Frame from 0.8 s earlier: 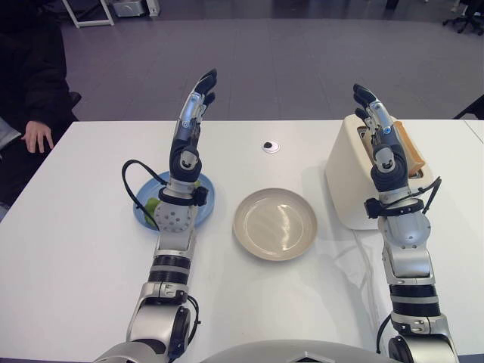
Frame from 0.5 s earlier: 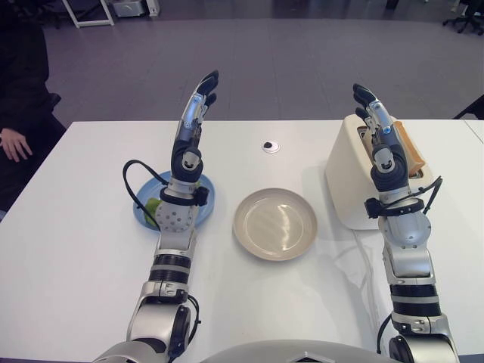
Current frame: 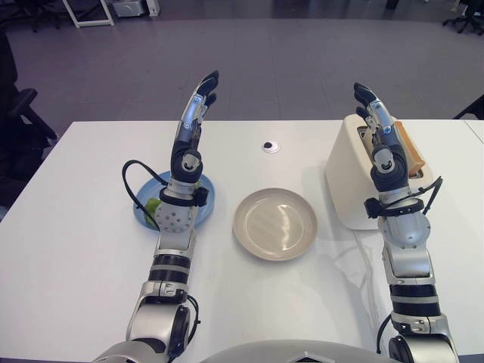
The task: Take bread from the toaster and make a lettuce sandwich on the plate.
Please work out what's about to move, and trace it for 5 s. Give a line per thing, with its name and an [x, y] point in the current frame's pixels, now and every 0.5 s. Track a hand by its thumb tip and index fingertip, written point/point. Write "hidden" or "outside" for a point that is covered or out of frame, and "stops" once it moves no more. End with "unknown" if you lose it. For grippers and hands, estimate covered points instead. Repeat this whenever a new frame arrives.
slice of white bread: [396, 156] [396, 156] [396, 156] [396, 157] [394, 154] [398, 148] [417, 98] [304, 187] [267, 226] [270, 231] [271, 231]
left robot hand: [197, 96]/[217, 72] [198, 98]/[219, 73] [200, 100]/[221, 74] [200, 100]/[220, 74] [199, 100]/[219, 74] [199, 101]/[219, 75] [190, 98]/[209, 73] [184, 146]/[175, 98] [185, 196]/[173, 157] [187, 218]/[179, 187] [180, 209]/[184, 188]
right robot hand: [376, 103]/[355, 84] [389, 100]/[373, 79] [403, 147]/[435, 112] [402, 151]/[417, 136] [393, 169]/[408, 141] [402, 156]/[414, 141] [441, 99]/[460, 88] [318, 176]/[325, 162] [279, 214]/[282, 199] [279, 213]/[276, 187] [281, 209]/[276, 180]

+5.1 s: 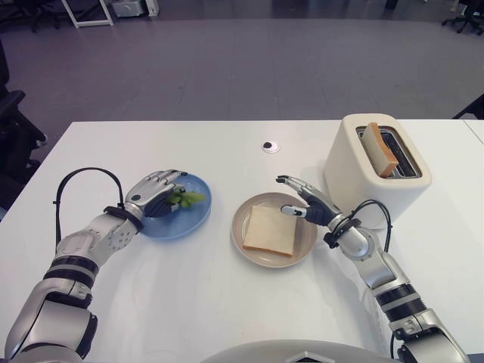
slice of white bread: [271, 231] [271, 231] [271, 231] [271, 231] [271, 231] [271, 231] [271, 231] [271, 231] [269, 223] [267, 216] [266, 214]
slice of white bread: [377, 156] [377, 156] [377, 156] [377, 156] [380, 152] [375, 151] [322, 185] [268, 219] [269, 213] [269, 207] [268, 205]
green lettuce leaf: [179, 200] [213, 185] [250, 206] [272, 226] [271, 228] [271, 229] [271, 229] [271, 230] [268, 224] [265, 219] [264, 216]
beige plate: [274, 229] [274, 229] [274, 229] [274, 229] [274, 229] [274, 229] [274, 229] [274, 229] [271, 223] [269, 218] [268, 216]
left robot hand: [178, 206]/[185, 188] [215, 196]/[222, 173] [251, 221]/[261, 201] [273, 245]/[287, 218] [269, 244]/[289, 199] [252, 231]/[280, 177] [203, 236]/[262, 171] [154, 240]/[244, 166] [203, 250]/[261, 195] [253, 259]/[278, 225] [250, 209]/[256, 199]
right robot hand: [281, 209]/[277, 180] [317, 177]/[303, 130] [354, 158]/[351, 110] [375, 158]/[386, 116] [379, 165]/[394, 136] [380, 156]/[392, 141] [330, 181]/[338, 167] [281, 206]/[284, 193] [296, 188]/[295, 163] [312, 169]/[306, 132] [276, 228]/[272, 222]

